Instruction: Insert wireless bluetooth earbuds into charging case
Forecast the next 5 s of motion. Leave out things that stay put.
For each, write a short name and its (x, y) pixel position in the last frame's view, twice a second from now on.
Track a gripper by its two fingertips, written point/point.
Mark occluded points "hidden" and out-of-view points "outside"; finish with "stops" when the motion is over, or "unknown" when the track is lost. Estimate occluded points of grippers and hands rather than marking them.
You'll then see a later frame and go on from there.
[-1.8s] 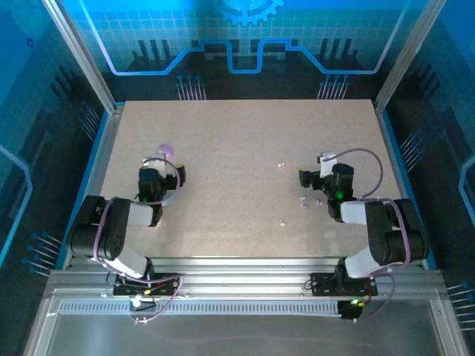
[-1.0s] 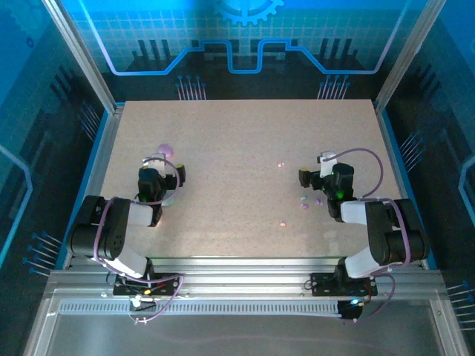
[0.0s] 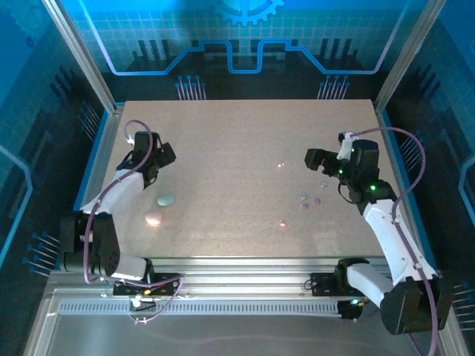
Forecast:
purple earbud charging case: hidden hidden (165, 151) (165, 151) (165, 151) hidden (237, 170) (246, 177) (254, 185) stops
robot's left gripper: (140, 161)/(163, 152) (149, 154)/(167, 144) (154, 154)/(170, 145) (156, 156)/(169, 148) (159, 156)/(168, 150) (167, 154)/(175, 150) (219, 166)/(228, 168) (242, 178)/(247, 186) (250, 181)/(253, 191) stops
robot's right gripper: (314, 149)/(337, 157) (308, 158)/(330, 167) (309, 162)/(331, 172) (311, 166)/(333, 177) (311, 169)/(333, 180) (311, 170)/(333, 181) (307, 172)/(328, 183) (296, 173)/(309, 179) (268, 175)/(278, 178) (258, 179)/(265, 182) (255, 181)/(260, 183)

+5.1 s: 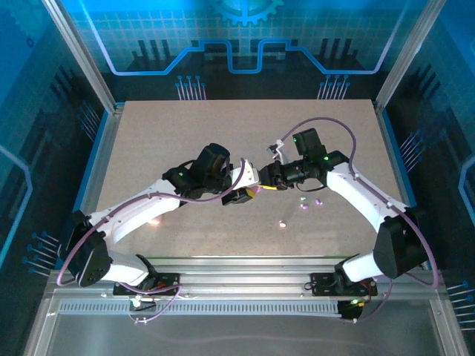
purple earbud charging case: (255, 185) (255, 184) (258, 165) (253, 159) (251, 156) (252, 159) (253, 162) (253, 156) (253, 153) (253, 155) (254, 160)
robot's left gripper: (249, 182)/(251, 193) (249, 180)/(251, 194) (235, 152)/(248, 174) (243, 147)/(253, 167) (249, 148)/(255, 164) (250, 151)/(254, 162) (251, 157)/(254, 168) (248, 150)/(255, 170) (249, 145)/(255, 161) (250, 149)/(254, 160) (252, 156)/(255, 165)
robot's right gripper: (254, 181)/(259, 183) (253, 183)/(257, 185) (260, 161)/(261, 164) (259, 151)/(259, 154) (255, 152)/(255, 155) (255, 152)/(257, 157) (260, 161)/(262, 164) (261, 155)/(261, 158) (260, 150)/(260, 154) (260, 151)/(260, 156) (274, 160)/(284, 153)

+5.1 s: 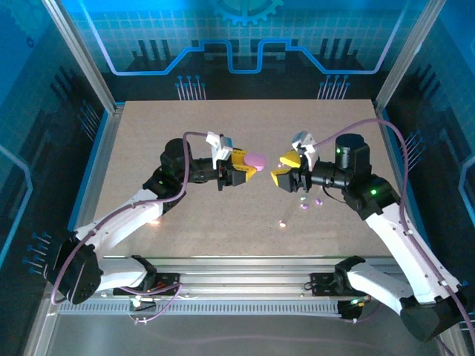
robot's left gripper: (252, 158)/(255, 167) (253, 161)/(255, 170) (254, 161)/(256, 170) (253, 163)/(255, 172) (253, 161)/(255, 170) (256, 167)/(258, 176) (256, 168)/(258, 177) (256, 167)/(258, 177) (253, 166)/(255, 176) stops
robot's right gripper: (274, 168)/(283, 157) (266, 171)/(273, 155) (262, 171)/(268, 156) (261, 169)/(267, 154) (263, 164)/(269, 153) (266, 154)/(274, 144) (262, 160)/(266, 152) (260, 162)/(264, 152) (266, 165)/(272, 149) (262, 177)/(267, 158) (262, 171)/(268, 155)

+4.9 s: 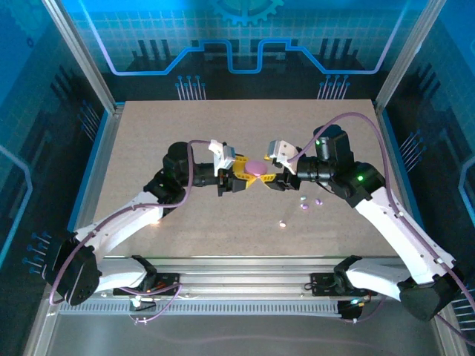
robot's left gripper: (253, 165)/(256, 175) (254, 164)/(256, 174) (255, 167)/(257, 178) (256, 169)/(257, 179) (256, 167)/(258, 183) (258, 167)/(260, 184) (259, 163)/(262, 182) (261, 167)/(262, 179) (260, 167)/(262, 177) (257, 166)/(260, 176) (254, 165)/(257, 175)
robot's right gripper: (262, 171)/(268, 156) (262, 170)/(268, 156) (263, 163)/(269, 150) (260, 162)/(263, 155) (260, 159)/(261, 157) (260, 158)/(261, 155) (261, 157)/(262, 155) (262, 157)/(263, 154) (263, 158)/(267, 150) (305, 142)/(317, 138) (312, 194)/(321, 198)

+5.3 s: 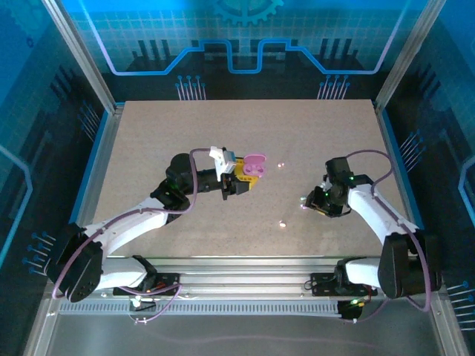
purple earbud: hidden (318, 202) (318, 202) (318, 202) (318, 203) (317, 204) (318, 205) (318, 205) (318, 205) (318, 205) (312, 193)
robot's right gripper: (312, 204)/(321, 209) (317, 190)/(325, 193) (314, 191)/(322, 194) (314, 195)/(322, 198) (314, 197)/(322, 200) (316, 199)/(323, 201) stops

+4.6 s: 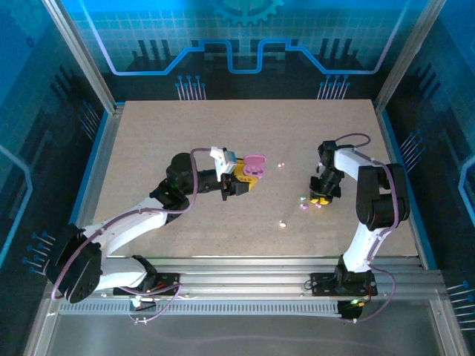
purple earbud: (318, 205) (310, 189) (293, 172) (282, 167) (272, 168) (267, 168) (263, 168) stops
robot's right gripper: (317, 201)/(322, 202) (317, 198)/(321, 199) (291, 162)/(293, 164) (282, 158)/(282, 161) (272, 158)/(273, 159) (267, 158)/(268, 159) (263, 159)/(265, 160) (263, 159)/(265, 160) (263, 160)/(267, 161) (265, 159)/(271, 161) (294, 153)/(301, 155)

